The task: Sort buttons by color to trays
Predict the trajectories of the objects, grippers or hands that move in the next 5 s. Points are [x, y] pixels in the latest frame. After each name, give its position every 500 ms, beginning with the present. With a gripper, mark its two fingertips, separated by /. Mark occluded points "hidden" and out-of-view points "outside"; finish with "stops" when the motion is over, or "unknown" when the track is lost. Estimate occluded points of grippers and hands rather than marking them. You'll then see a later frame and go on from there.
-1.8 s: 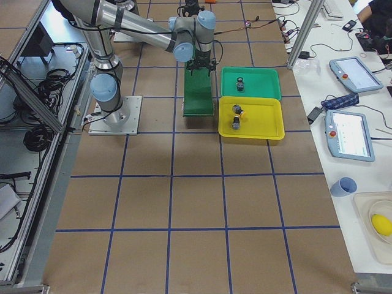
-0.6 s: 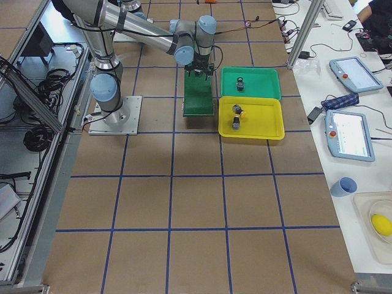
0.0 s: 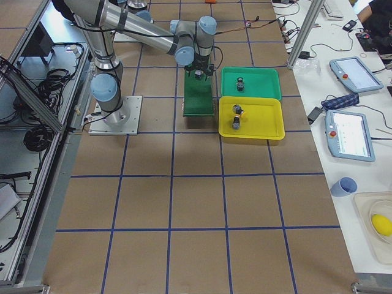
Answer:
black push button with green cap: [198, 74] [199, 77] [199, 79] [199, 82] [200, 81] [204, 81] [216, 85] [229, 88] [238, 91] [236, 91] [235, 91]
orange cylinder with white print: hidden hidden hidden hidden hidden [197, 47] [197, 49] [197, 52] [197, 54] [197, 56] [197, 58]
plain orange cylinder: [210, 1] [210, 1] [210, 1] [210, 1] hidden hidden hidden hidden [195, 25] [193, 28] [194, 30]
robot's left gripper: outside outside outside/[206, 1] outside/[206, 2] outside outside/[200, 0] [202, 12]/[196, 13] [200, 22]/[193, 23] [198, 25]/[192, 25] [196, 28]/[188, 29] [203, 21]/[191, 23]
robot's right gripper: [189, 76]/[205, 80] [188, 76]/[204, 80] [188, 77]/[203, 82] [188, 79]/[202, 83] [191, 82]/[199, 84] [203, 80]/[210, 81] [229, 79]/[236, 79] [241, 82]/[249, 80] [232, 77]/[248, 75] [216, 59]/[234, 58] [204, 44]/[223, 45]

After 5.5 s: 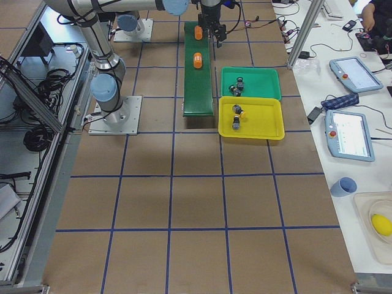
orange cylinder with white print: [197, 60] [198, 63] [198, 65] [198, 68] [198, 71] [198, 73] [198, 76] [198, 79] [198, 82] [198, 85] [198, 88]
plain orange cylinder: [198, 32] [198, 35] [198, 37] [198, 39] [198, 41] [198, 44] [198, 46] [198, 48] [198, 51] [198, 53] [198, 56]
robot's left gripper: [210, 6]/[197, 10] outside/[200, 4] outside/[197, 5] outside/[195, 4] outside/[193, 1] outside outside outside outside outside outside
robot's right gripper: [206, 38]/[219, 47] [207, 33]/[210, 45] [207, 34]/[207, 47] [209, 34]/[209, 47] [214, 34]/[214, 47] [218, 36]/[219, 49] stops

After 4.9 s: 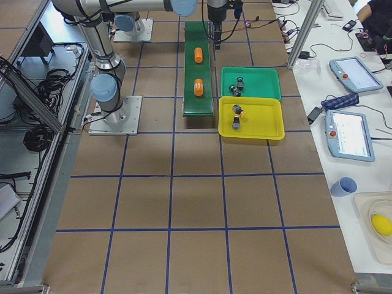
orange cylinder with white print: [198, 87] [198, 90] [198, 93] [198, 96] [199, 100] [199, 103] [199, 106] [199, 111] [198, 138] stops
plain orange cylinder: [198, 55] [198, 58] [198, 60] [198, 63] [198, 65] [198, 68] [199, 71] [199, 74] [199, 76] [199, 79] [199, 81]

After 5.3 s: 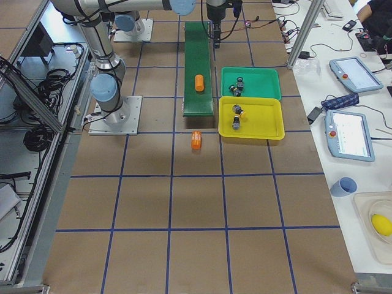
plain orange cylinder: [199, 83] [199, 86] [199, 89] [200, 91] [200, 94] [200, 97] [200, 100] [200, 105] [200, 111] [201, 118] [201, 123]

